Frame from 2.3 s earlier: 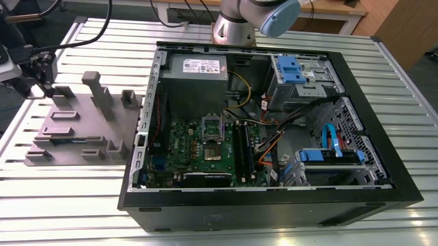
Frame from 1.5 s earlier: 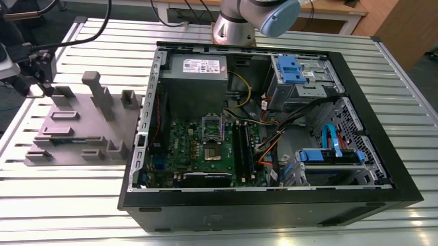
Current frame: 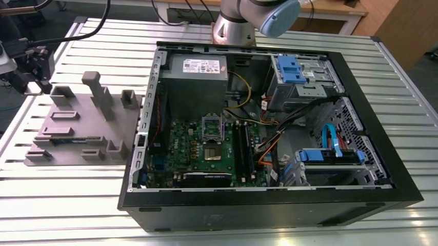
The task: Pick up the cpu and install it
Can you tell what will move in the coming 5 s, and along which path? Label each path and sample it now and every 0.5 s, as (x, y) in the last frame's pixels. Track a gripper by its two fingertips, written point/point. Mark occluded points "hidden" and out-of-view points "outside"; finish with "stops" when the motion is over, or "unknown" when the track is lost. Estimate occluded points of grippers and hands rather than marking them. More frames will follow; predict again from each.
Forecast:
square silver CPU: (34, 88) (33, 88) (33, 87) (33, 87) (32, 86) (30, 84) (26, 79) (22, 74) (20, 72) stops
gripper: (51, 95)/(31, 96) (51, 95)/(31, 95) (51, 95)/(31, 95) (51, 95)/(31, 95) (51, 95)/(31, 95) (49, 92)/(28, 92) (45, 86)/(23, 86) (41, 81)/(19, 81) stops

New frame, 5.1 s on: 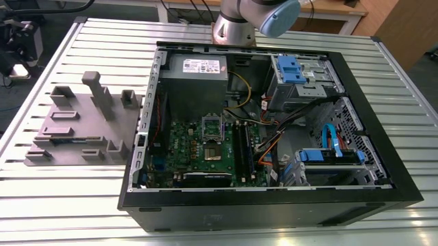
square silver CPU: (20, 71) (22, 71) (23, 71) (23, 71) (22, 69) (21, 67) (19, 66) (17, 62) (15, 59) stops
gripper: (39, 79)/(17, 79) (42, 79)/(20, 79) (43, 79)/(21, 79) (42, 79)/(20, 79) (42, 78)/(19, 78) (40, 76)/(18, 76) (39, 74)/(16, 74) (37, 71)/(14, 71) (34, 68)/(10, 68) stops

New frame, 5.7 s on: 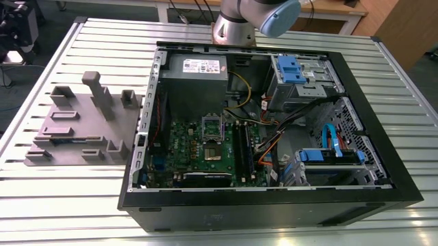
square silver CPU: (14, 57) (15, 57) (16, 57) (17, 57) (18, 57) (19, 57) (19, 57) (20, 57) (22, 58) (24, 58) (26, 58)
gripper: (35, 67)/(11, 67) (35, 67)/(12, 67) (36, 67)/(13, 67) (37, 67)/(14, 67) (38, 67)/(14, 67) (38, 67)/(15, 67) (38, 67)/(15, 67) (39, 67)/(16, 67) (41, 67)/(17, 67) (42, 67)/(19, 67) (45, 67)/(22, 67)

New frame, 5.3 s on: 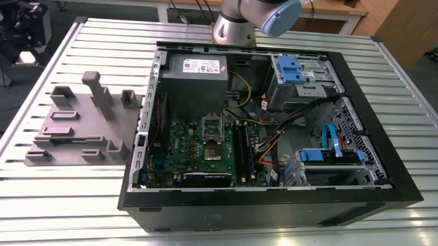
square silver CPU: (27, 58) (29, 58) (30, 58) (31, 58) (32, 58) (33, 58) (34, 58) (35, 58) stops
gripper: (46, 67)/(23, 67) (48, 67)/(25, 67) (49, 67)/(26, 67) (50, 67)/(27, 67) (51, 67)/(28, 67) (52, 67)/(29, 67) (53, 67)/(30, 67) (54, 67)/(31, 67) stops

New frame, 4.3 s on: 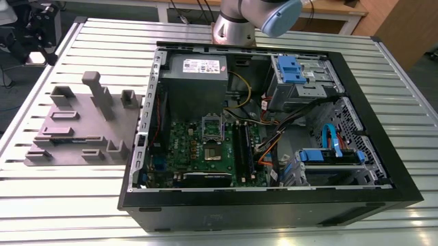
square silver CPU: (37, 58) (38, 58) (39, 58) (40, 58) (41, 58) (42, 58) (43, 58) (44, 58) stops
gripper: (55, 67)/(32, 67) (56, 67)/(33, 67) (57, 67)/(34, 67) (58, 67)/(35, 67) (59, 67)/(36, 67) (60, 67)/(37, 67) (61, 67)/(38, 67) (62, 67)/(39, 67) stops

